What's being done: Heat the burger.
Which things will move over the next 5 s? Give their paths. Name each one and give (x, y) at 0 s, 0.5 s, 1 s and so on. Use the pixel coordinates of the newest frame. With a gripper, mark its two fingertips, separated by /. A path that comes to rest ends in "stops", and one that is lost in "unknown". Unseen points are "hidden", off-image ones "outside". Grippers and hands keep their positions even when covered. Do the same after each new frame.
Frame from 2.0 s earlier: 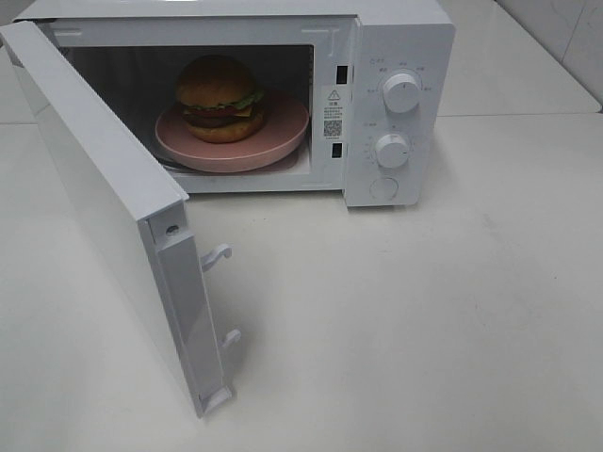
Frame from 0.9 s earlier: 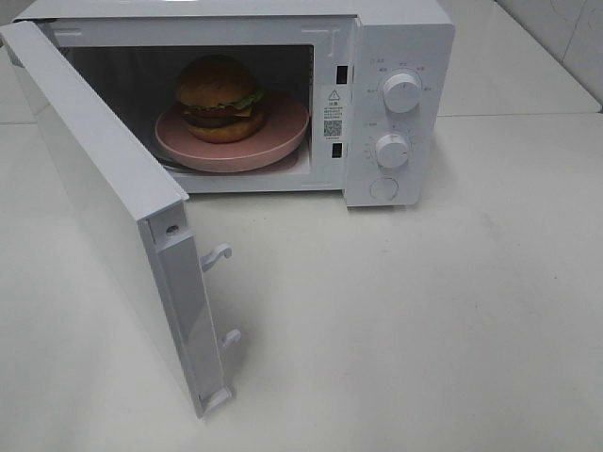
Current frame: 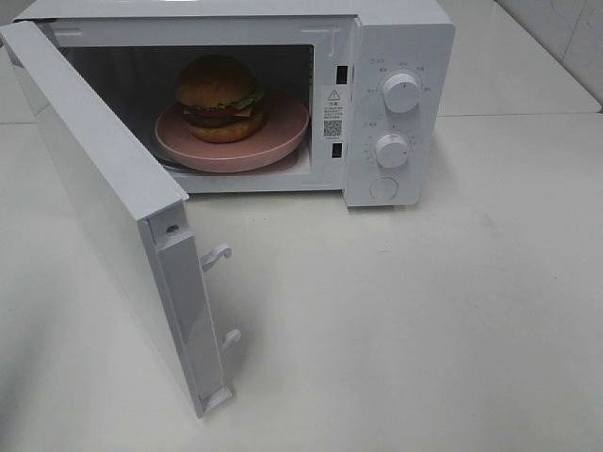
white microwave door: (115, 205) (115, 205) (115, 205) (115, 205) (121, 199) (164, 151) (190, 122) stops
left gripper: outside outside outside outside (76, 180)/(80, 190) (141, 156)/(145, 164) (201, 132)/(204, 139) (253, 109)/(256, 116) (306, 91)/(310, 98) (344, 79)/(348, 85) (346, 79)/(351, 86)

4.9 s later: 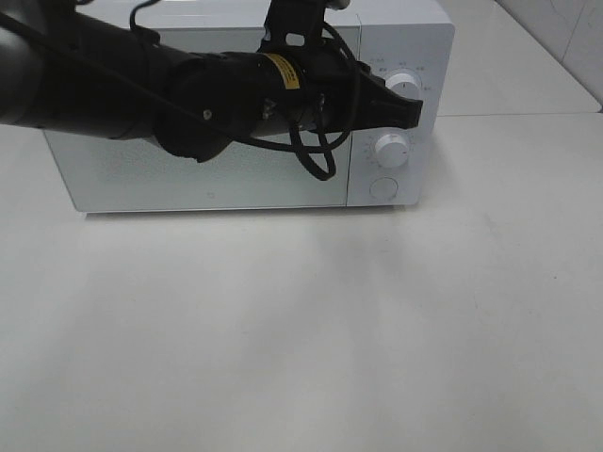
left gripper: (366, 73)/(370, 80) (267, 104)/(273, 111) (168, 135)/(175, 141) outside outside outside outside outside outside outside outside

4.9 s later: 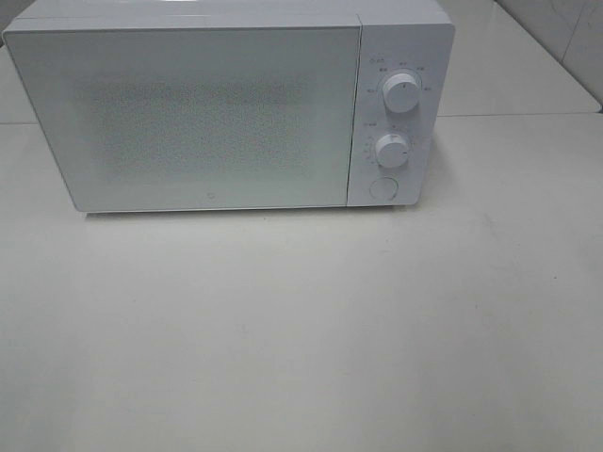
right gripper: outside outside outside outside (558, 114)/(600, 117) (526, 150)/(585, 157) (480, 164)/(542, 171) (438, 147)/(497, 154) (398, 143)/(457, 149) (364, 151)/(426, 153) (352, 155)/(417, 155)

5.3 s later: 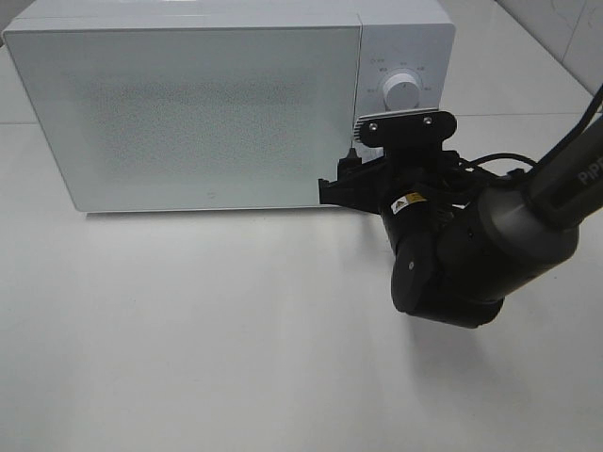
right gripper: (351, 156)/(417, 156) (352, 144)/(420, 144) (360, 146)/(417, 146) (368, 150)/(413, 151) (373, 148)/(410, 154) (378, 142)/(405, 159) (389, 136)/(394, 166) (393, 136)/(388, 166) (393, 136)/(388, 166) (389, 134)/(383, 173) (390, 129)/(383, 183)

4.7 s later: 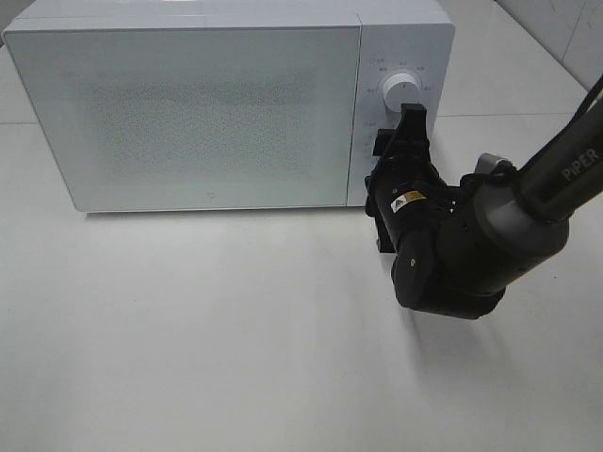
right gripper: (386, 133)/(379, 179) (393, 126)/(387, 187) (365, 161)/(387, 164) (354, 196)/(382, 156) (388, 213)/(390, 154) (427, 207)/(415, 141) outside outside outside outside outside

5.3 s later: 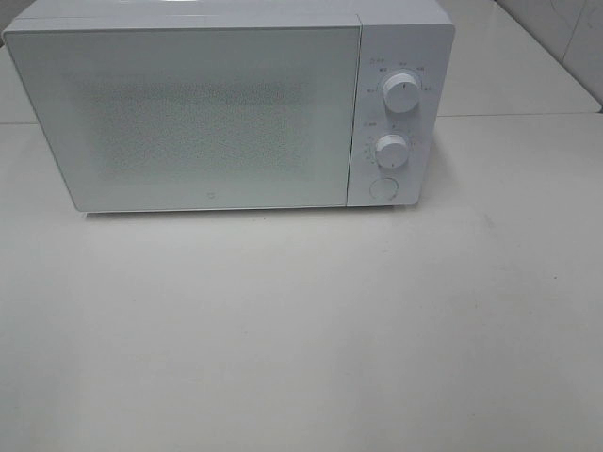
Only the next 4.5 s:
right gripper: outside outside outside outside outside outside (466, 134)/(470, 128) (418, 172)/(421, 165) (411, 199)/(413, 193) (400, 216)/(401, 209)

